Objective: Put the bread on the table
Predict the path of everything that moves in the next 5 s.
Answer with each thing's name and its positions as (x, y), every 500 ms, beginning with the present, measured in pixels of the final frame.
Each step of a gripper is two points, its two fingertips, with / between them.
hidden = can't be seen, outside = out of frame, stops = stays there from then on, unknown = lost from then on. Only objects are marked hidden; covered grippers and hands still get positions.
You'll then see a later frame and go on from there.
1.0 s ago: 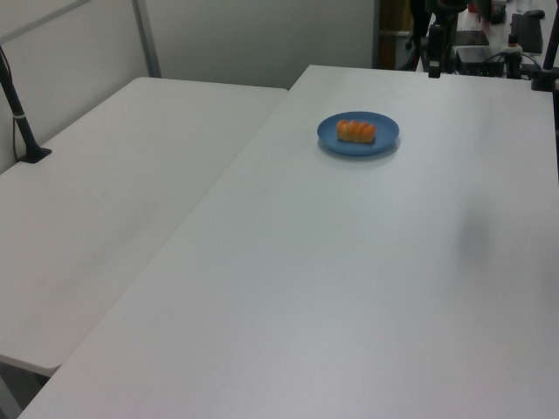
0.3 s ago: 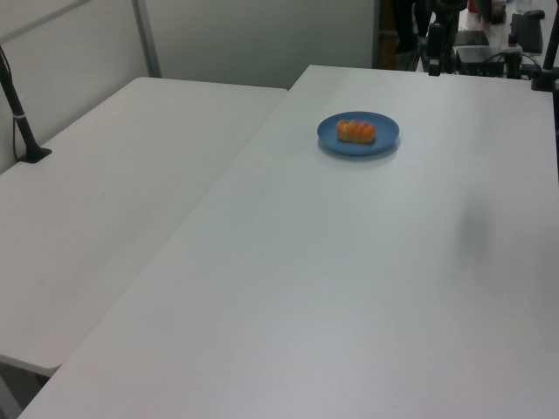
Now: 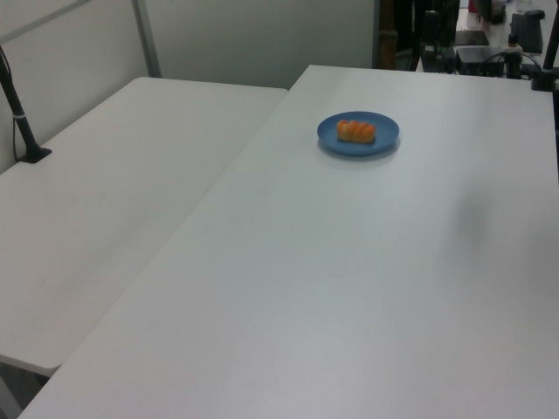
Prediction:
orange bread loaf: (355, 132) (355, 132) (355, 132) (355, 132) (355, 131) (354, 130) (354, 110) (366, 82) (387, 78) (426, 101) (455, 137)
gripper: (443, 47)/(429, 62) (413, 52)/(400, 67) (388, 75)/(378, 90) (368, 104)/(356, 118) (355, 126)/(341, 139) (350, 130)/(344, 135) (348, 109)/(343, 114) (361, 81)/(355, 86) (379, 80)/(374, 86) (418, 103)/(413, 109) (452, 142)/(449, 149)

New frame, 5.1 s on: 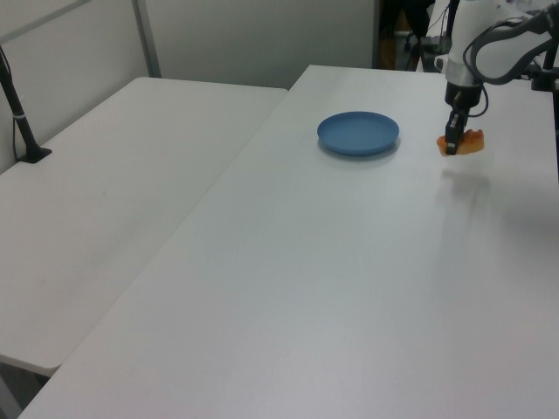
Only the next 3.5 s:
orange bread loaf: (460, 143) (470, 155) (483, 159) (490, 165) stops
gripper: (454, 146)/(450, 153) (463, 161)/(460, 168) (478, 157)/(473, 171) (481, 147)/(473, 166) (451, 102)/(443, 121) (420, 75)/(409, 96) (414, 72)/(401, 89) unknown

